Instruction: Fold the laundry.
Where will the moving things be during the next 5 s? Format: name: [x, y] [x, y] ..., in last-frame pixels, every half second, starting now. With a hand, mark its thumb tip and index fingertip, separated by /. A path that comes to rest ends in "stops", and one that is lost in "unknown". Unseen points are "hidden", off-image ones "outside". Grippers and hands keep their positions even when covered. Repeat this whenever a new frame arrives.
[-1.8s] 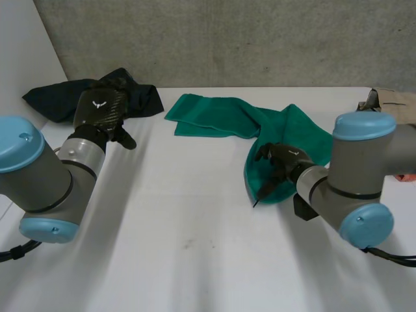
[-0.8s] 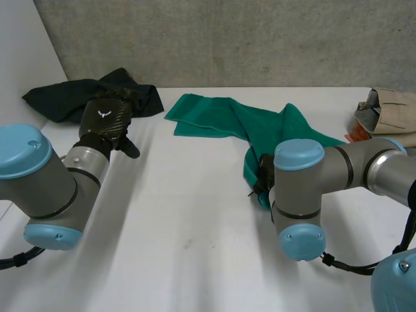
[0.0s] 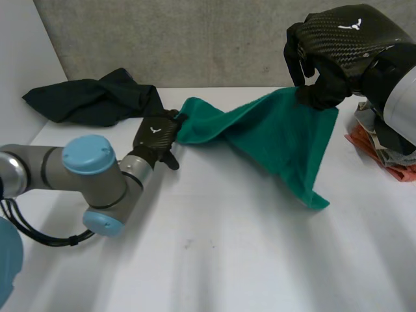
green towel: [273, 133] [252, 164] [241, 175] [256, 151] [267, 131] [255, 151] [242, 128] [238, 86] [235, 160] [239, 163] [239, 177]
left robot hand: [177, 168]/[186, 117] [167, 158]/[173, 112] [158, 156]/[162, 112] [158, 164]/[163, 118] [173, 163]/[177, 126] [157, 146]/[160, 130] [115, 79]/[120, 69] [130, 65]/[136, 52] [154, 172]/[162, 151] [152, 162]/[160, 143] [146, 182]/[154, 165]
right robot hand: [299, 96]/[299, 83] [285, 201]/[270, 156] [271, 262]/[251, 216] [282, 194]/[270, 165] [294, 87]/[296, 56] [301, 93]/[305, 67] [323, 164]/[311, 142] outside [321, 200]/[304, 178] [312, 211]/[305, 189] [327, 225]/[317, 202]

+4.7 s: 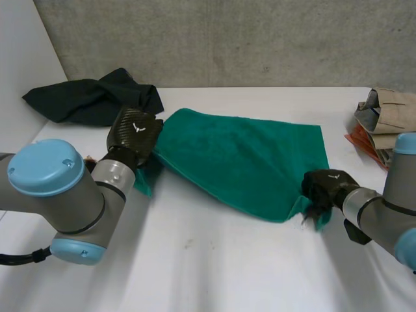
green towel: [240, 164] [238, 185] [235, 205] [237, 176] [235, 57] [228, 168] [229, 168] [230, 191] [228, 184] [231, 172] [234, 173]
left robot hand: [151, 158]/[159, 140] [143, 198]/[151, 181] [135, 238]/[143, 223] [138, 228]/[146, 214] outside [142, 196]/[148, 179] [114, 203]/[121, 182] [112, 216]/[118, 201] [124, 164]/[129, 149] [141, 142]/[148, 113] [125, 175]/[140, 124]
right robot hand: [308, 215]/[306, 194] [339, 232]/[324, 207] [370, 249]/[343, 221] [377, 231]/[348, 204] outside [342, 196]/[330, 173] [362, 197]/[349, 175] [379, 222]/[357, 198] [352, 170]/[334, 144] [330, 150]/[319, 119] [349, 199]/[334, 157]

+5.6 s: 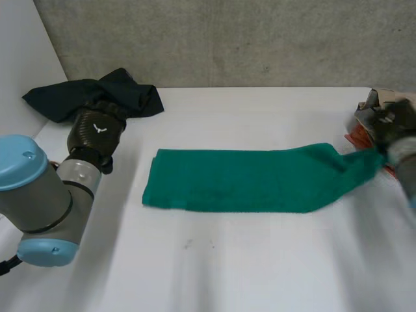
green towel: [255, 179] [247, 181] [240, 183] [237, 187] [231, 192] [231, 193] [230, 193] [229, 192] [231, 184] [263, 139] [384, 25]
left robot hand: [109, 172]/[124, 122] [116, 170]/[132, 113] [123, 168]/[141, 105] [137, 162]/[154, 96] [160, 154]/[175, 86] [192, 204]/[202, 145] [210, 207]/[232, 150] [216, 181]/[257, 120] [213, 178]/[252, 116] [197, 165]/[233, 102] [175, 145]/[203, 79]
right robot hand: [384, 154]/[376, 138] [352, 171]/[343, 152] [321, 188]/[310, 165] [291, 198]/[274, 164] [245, 200]/[219, 148] [252, 214]/[233, 164] [253, 228]/[235, 178] [247, 233]/[226, 184] [248, 210]/[231, 174] [278, 154]/[265, 125] [404, 38]/[398, 16]

